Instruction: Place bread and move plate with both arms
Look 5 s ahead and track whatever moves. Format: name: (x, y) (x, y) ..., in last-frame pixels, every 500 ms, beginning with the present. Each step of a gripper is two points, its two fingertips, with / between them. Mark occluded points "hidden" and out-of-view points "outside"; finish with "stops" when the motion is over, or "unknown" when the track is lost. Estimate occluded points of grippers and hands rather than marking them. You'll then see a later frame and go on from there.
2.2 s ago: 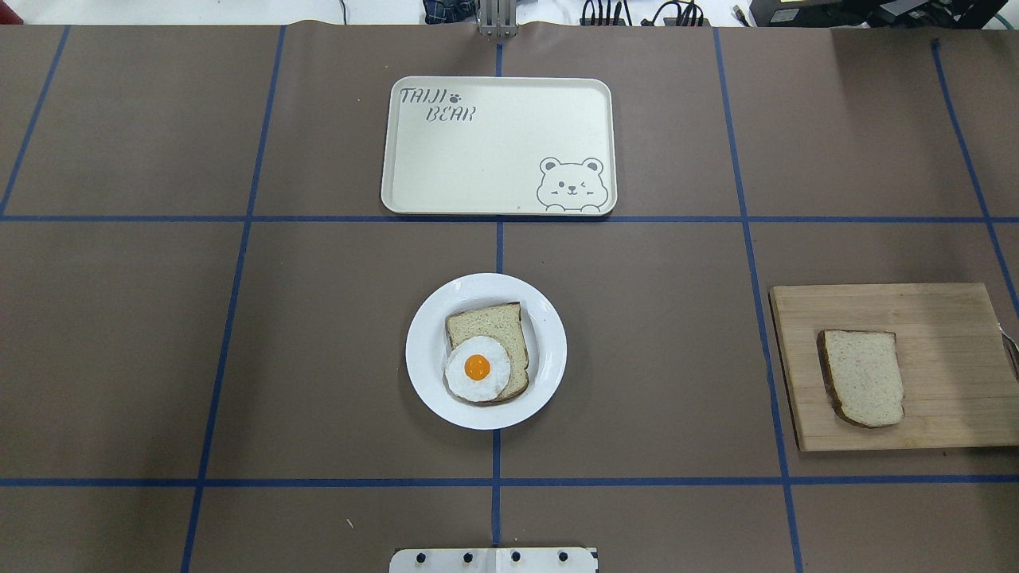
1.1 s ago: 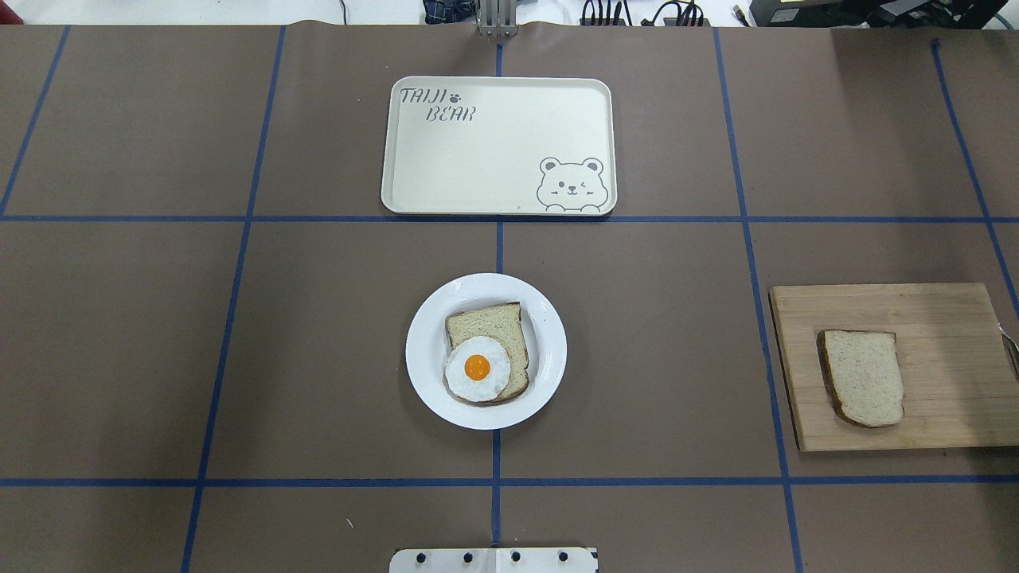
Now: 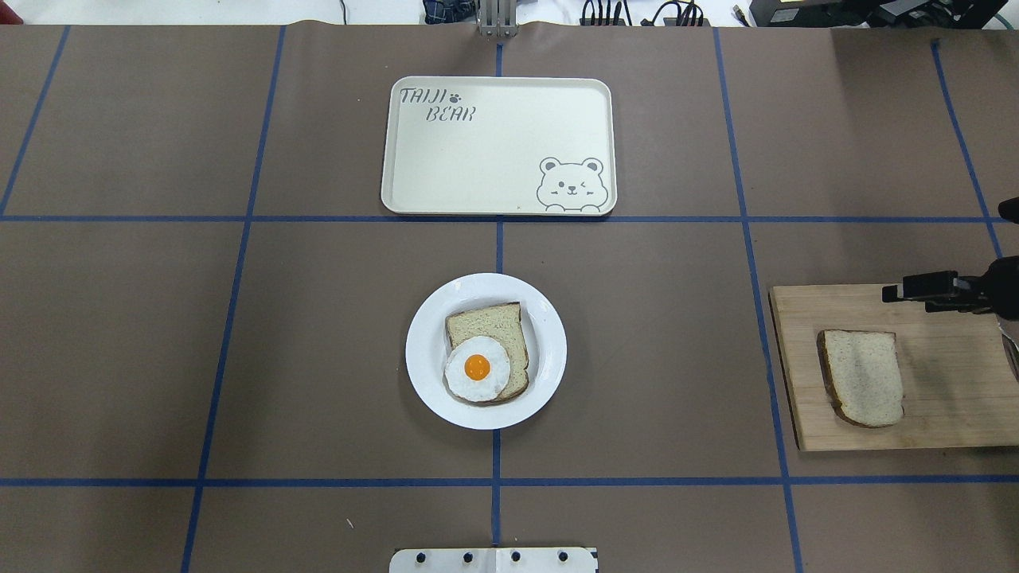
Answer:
plain bread slice: (861, 377) (861, 377) (861, 377) (860, 378) (856, 379) (852, 382) (866, 375) (845, 349) (748, 304) (624, 297) (519, 323)
robot's right gripper: (884, 294)/(927, 303) (877, 327)/(910, 333) (879, 344)/(908, 348) (874, 350)/(895, 352) (872, 354)/(886, 355) (879, 358)/(880, 358) (899, 349)/(900, 349) (902, 316)/(903, 316) (810, 256)/(811, 257) (657, 263)/(658, 263) (534, 304)/(535, 304)

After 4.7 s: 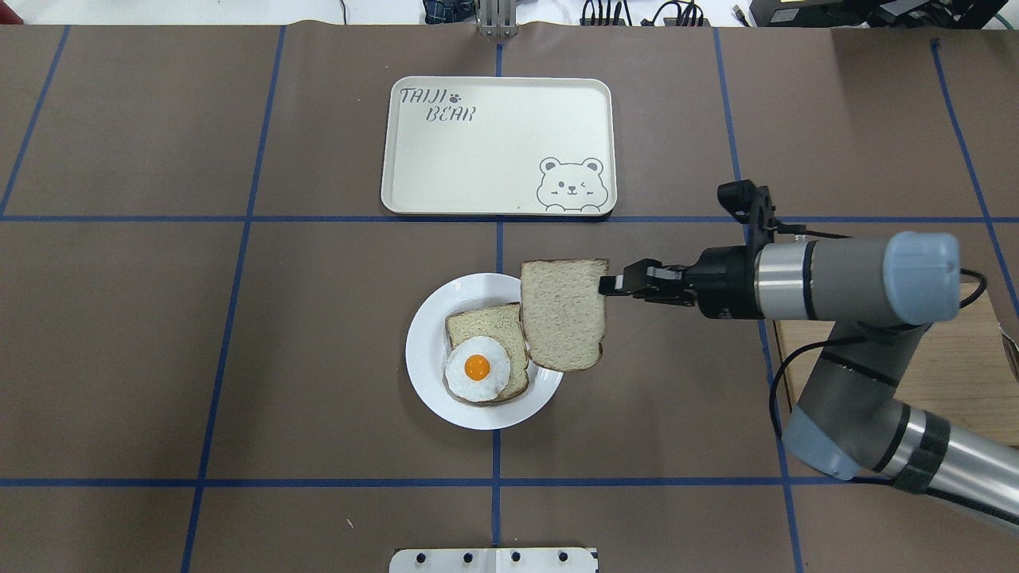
plain bread slice: (564, 314) (491, 329) (486, 339) (488, 348) stops
robot's left gripper: outside outside outside outside outside outside outside outside outside (69, 217)/(100, 213) (195, 282)/(227, 277)
robot's right gripper: (601, 284)/(601, 285) (516, 305)/(517, 305) (513, 318)/(514, 318) (519, 333)/(520, 333) (523, 278)/(550, 282) (586, 182)/(636, 202) (733, 141)/(789, 153) (929, 189)/(989, 180) outside outside outside

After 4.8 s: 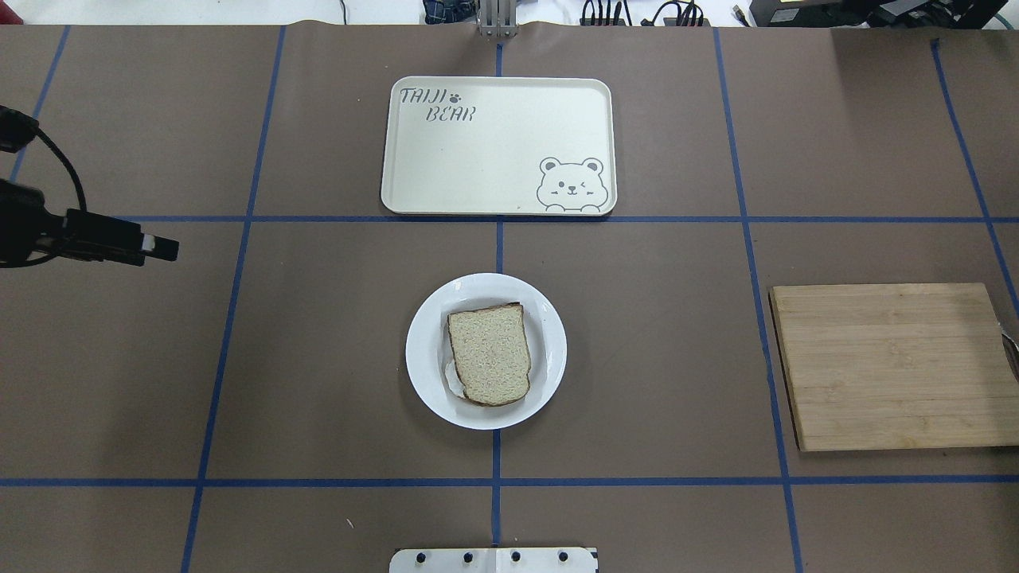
robot's left gripper: (150, 259)/(181, 254) (277, 323)/(309, 315) (363, 357)/(395, 339) (399, 351)/(426, 329) (404, 350)/(426, 332) (401, 353)/(421, 337) (408, 357)/(425, 343) (414, 362)/(431, 349) (425, 370)/(441, 358) (429, 369)/(441, 360) (438, 365)/(441, 363)

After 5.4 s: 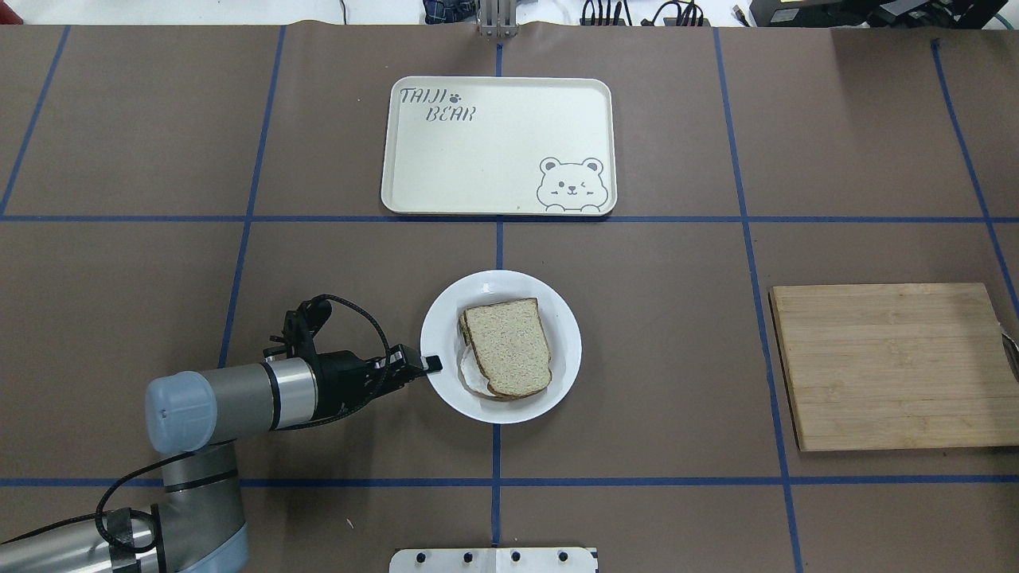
plain bread slice: (508, 347) (518, 324) (519, 239) (500, 151) (492, 105) (499, 100) (505, 107) stops
round white plate: (502, 347) (510, 325) (513, 243) (491, 160) (483, 117) (487, 114) (491, 123) stops
egg-topped bread slice: (503, 350) (513, 330) (514, 247) (492, 163) (485, 122) (489, 117) (493, 124) stops
fried egg: (492, 364) (503, 344) (510, 263) (496, 176) (494, 131) (499, 127) (503, 136) stops
robot's left gripper: (440, 364)/(441, 363) (446, 353)/(447, 352) (455, 279)/(456, 277) (451, 203)/(452, 201) (456, 161)/(457, 159) (470, 156)/(470, 153) (478, 179)/(484, 148) (477, 213)/(495, 164) (464, 235)/(504, 199) (362, 257)/(417, 262) (248, 201)/(306, 229)

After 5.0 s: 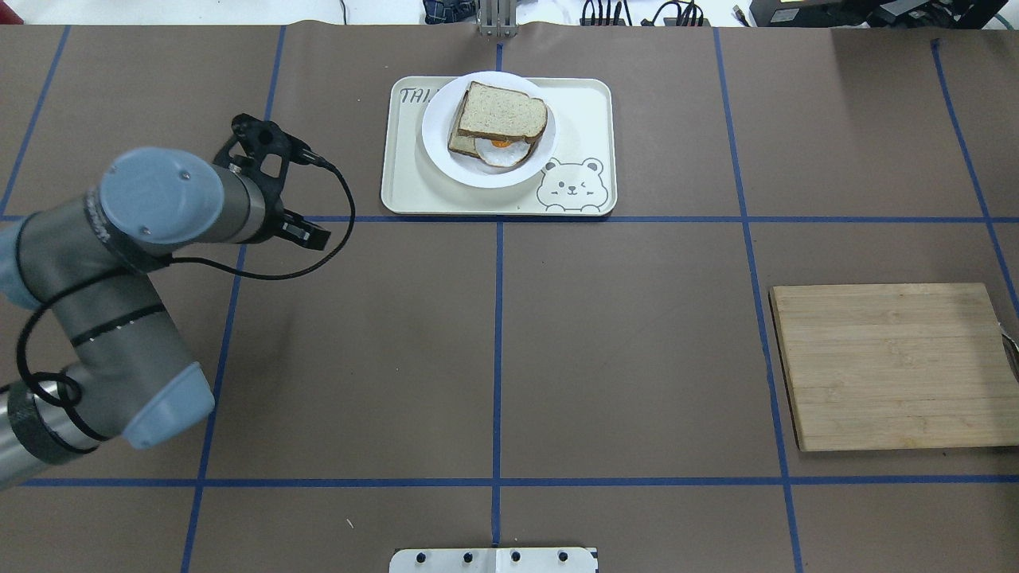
robot's left gripper: (257, 205)/(315, 233) (120, 178)/(180, 204) outside/(59, 216) outside outside outside outside outside stops

